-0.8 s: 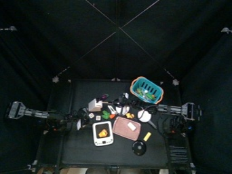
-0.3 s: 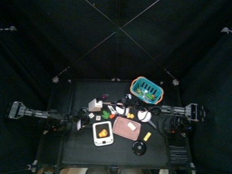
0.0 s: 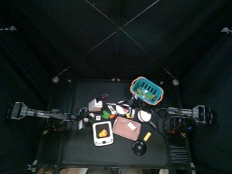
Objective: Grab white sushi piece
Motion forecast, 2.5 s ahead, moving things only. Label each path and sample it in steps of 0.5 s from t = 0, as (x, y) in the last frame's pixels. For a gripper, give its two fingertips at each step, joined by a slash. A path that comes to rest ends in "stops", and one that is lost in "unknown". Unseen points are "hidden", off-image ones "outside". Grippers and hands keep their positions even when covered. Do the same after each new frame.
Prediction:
robot's left gripper: (94, 117)/(94, 124) (97, 115)/(97, 123) (99, 115)/(99, 122) (100, 115)/(100, 122) stops
robot's right gripper: (120, 107)/(121, 105) (125, 109)/(126, 106) stops

